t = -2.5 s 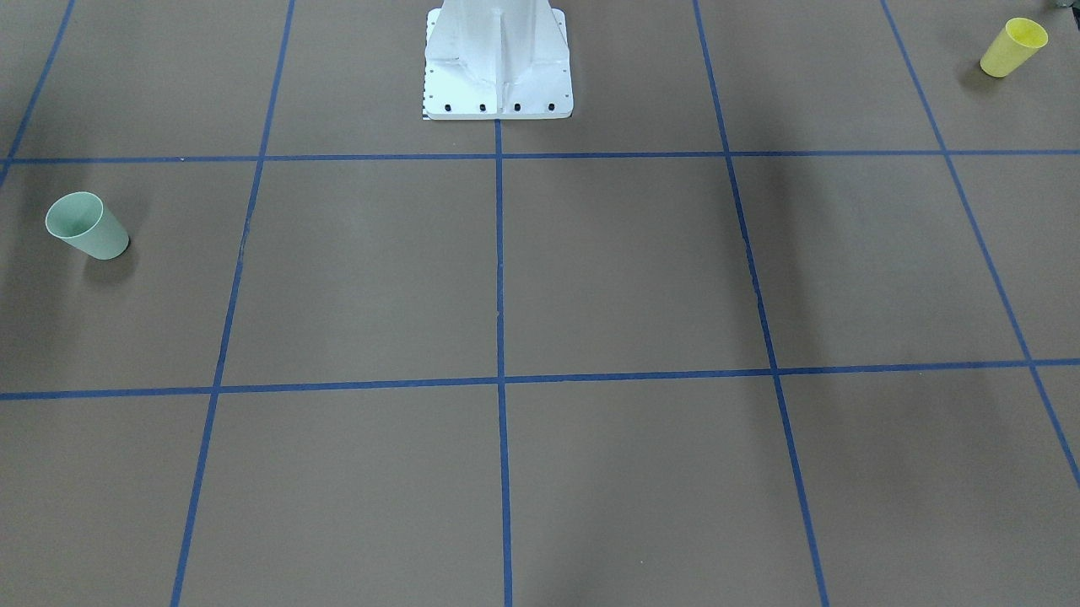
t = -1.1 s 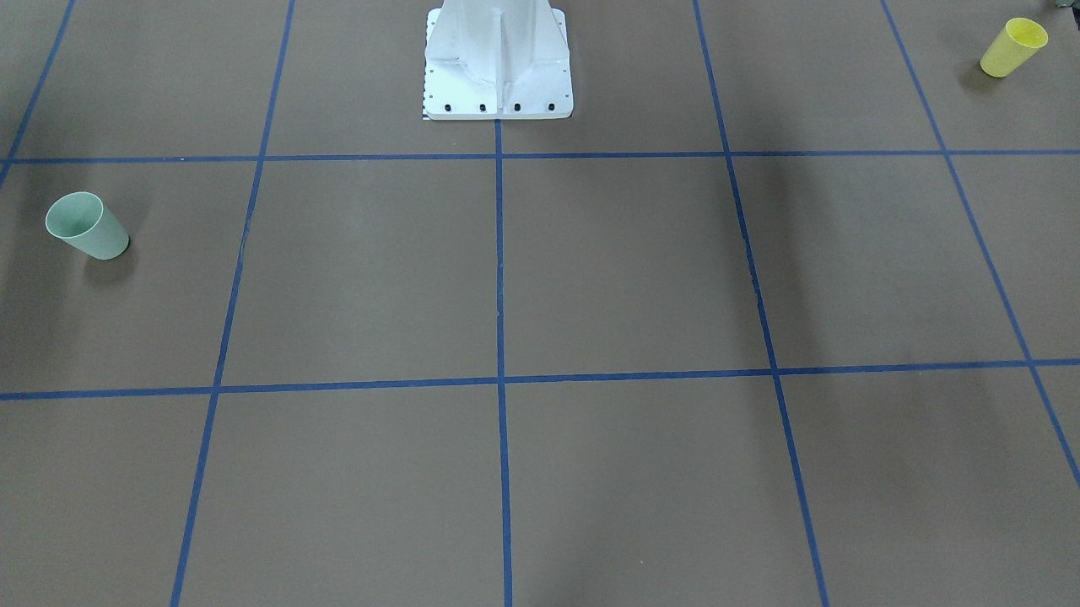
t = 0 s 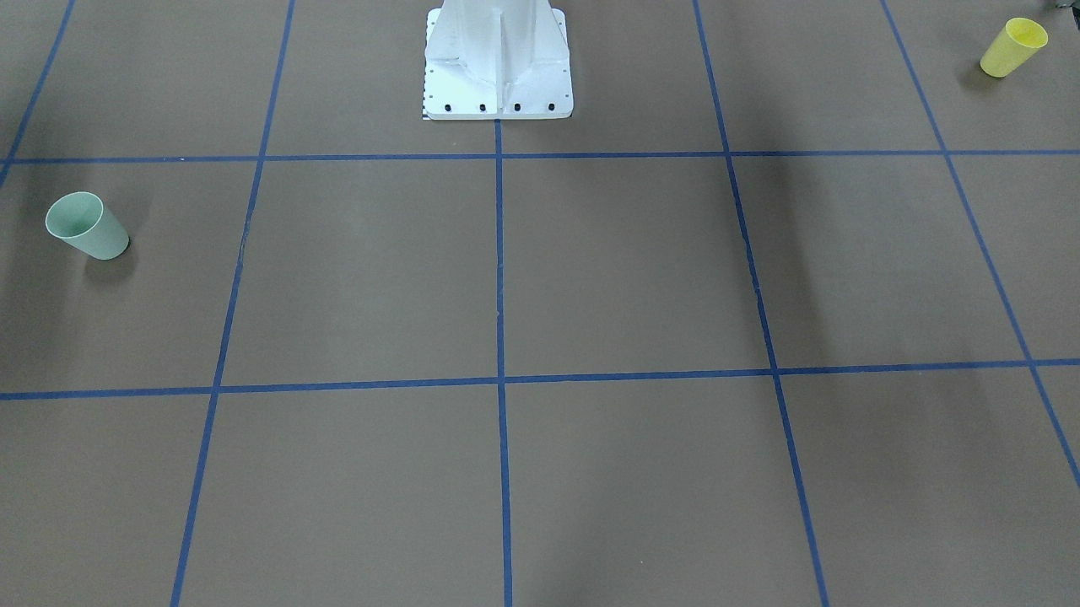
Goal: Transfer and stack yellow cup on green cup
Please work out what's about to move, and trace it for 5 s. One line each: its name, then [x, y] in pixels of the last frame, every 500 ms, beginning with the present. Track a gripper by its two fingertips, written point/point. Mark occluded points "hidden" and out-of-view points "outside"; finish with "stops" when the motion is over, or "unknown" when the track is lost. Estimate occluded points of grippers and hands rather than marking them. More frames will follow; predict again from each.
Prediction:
robot's left gripper: outside outside outside/[1078, 198] outside/[1077, 197] outside/[1043, 221] [1065, 217]/[1032, 249] [1069, 198]/[1047, 243] [1046, 162]/[1051, 209] [1056, 98]/[1078, 141] [1003, 75]/[1032, 113] [986, 59]/[1019, 93]

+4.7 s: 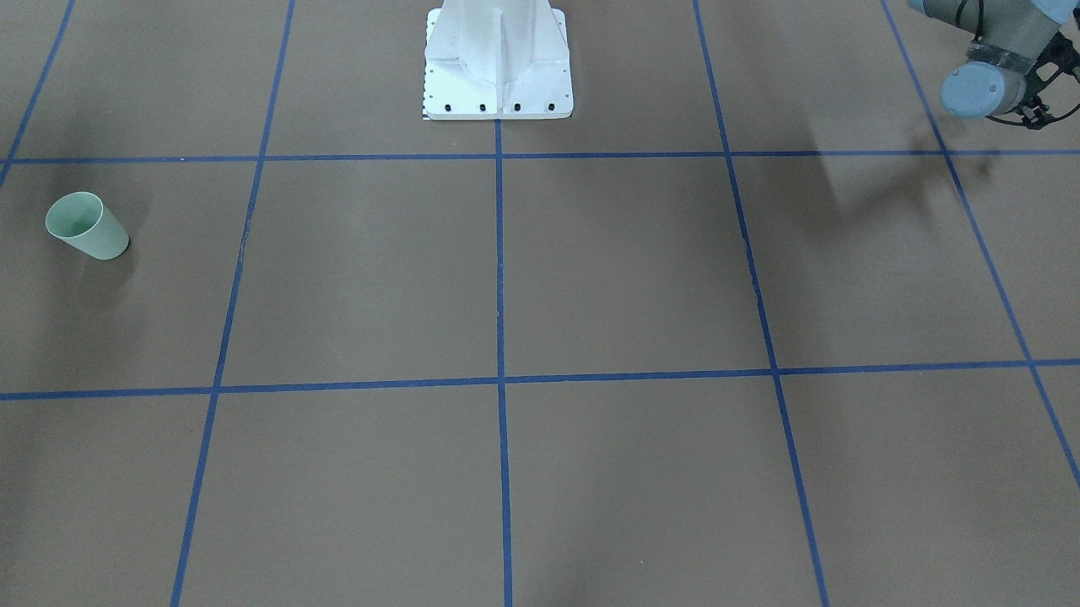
robot's left gripper: [996, 71]/[1027, 107] [982, 53]/[1015, 86] [988, 47]/[1021, 79] [979, 41]/[1012, 72] [986, 39]/[1021, 69] [991, 40]/[1027, 69] [1001, 41]/[1028, 63] [1043, 21]/[1069, 45] outside outside outside

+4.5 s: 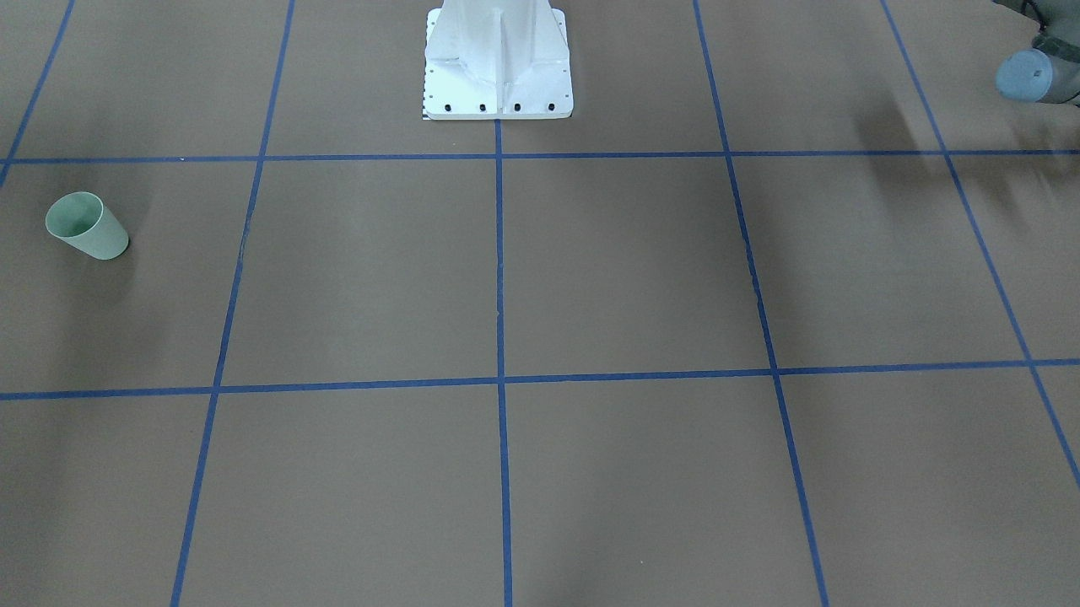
yellow cup: hidden hidden hidden hidden [675, 403] [605, 364] [525, 320] [444, 275] [429, 255] [426, 240] [423, 231]
robot's left gripper: outside outside outside [1011, 411]/[982, 443] [729, 414]/[678, 422] [565, 358]/[516, 337] [483, 317]/[440, 285] [455, 296]/[414, 262] [440, 267]/[404, 230] [440, 259]/[405, 221] [437, 256]/[402, 218]
robot's right gripper: outside outside outside outside outside [60, 277]/outside [188, 274]/[115, 322] [309, 270]/[237, 307] [361, 275]/[292, 303] [384, 271]/[316, 296] [406, 260]/[344, 283]

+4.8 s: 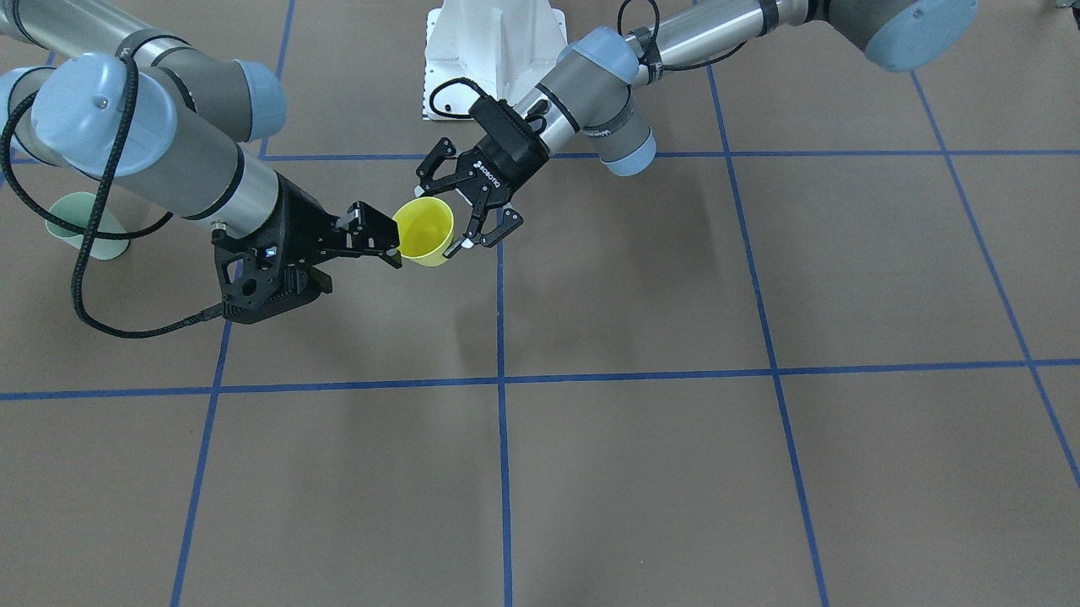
yellow cup: [424, 231] [421, 230] [419, 229] [420, 228] [422, 226] [312, 225] [187, 224] [92, 185] [66, 184] [51, 191] [49, 200]
robot's left gripper: [438, 257]/[403, 219] [436, 256]/[400, 218] [435, 256]/[400, 217] [435, 255]/[400, 217] [437, 251]/[391, 201] [439, 246]/[392, 192] [445, 252]/[396, 199] [451, 259]/[401, 208] [460, 269]/[407, 220] [485, 282]/[430, 237] [489, 284]/[434, 240]
robot's right gripper: [399, 265]/[333, 289] [414, 252]/[356, 275] [416, 244]/[368, 263] [407, 247]/[382, 257] [398, 247]/[395, 248] [310, 261]/[307, 262] [140, 244]/[137, 245] [27, 194]/[24, 194] outside outside outside

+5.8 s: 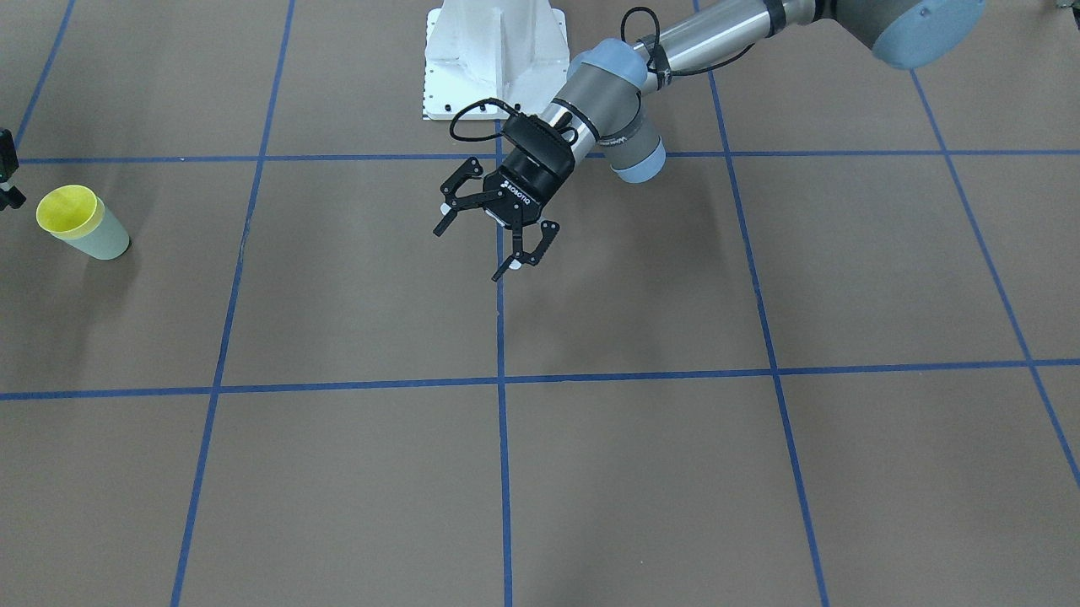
robot's left gripper: [490, 284]/[434, 240] [565, 337]/[506, 304] [692, 427]/[627, 412] [879, 466]/[806, 454] [1046, 411]/[976, 390] outside outside outside outside stops
robot's right gripper: outside [13, 224]/outside outside outside outside outside outside outside outside outside outside

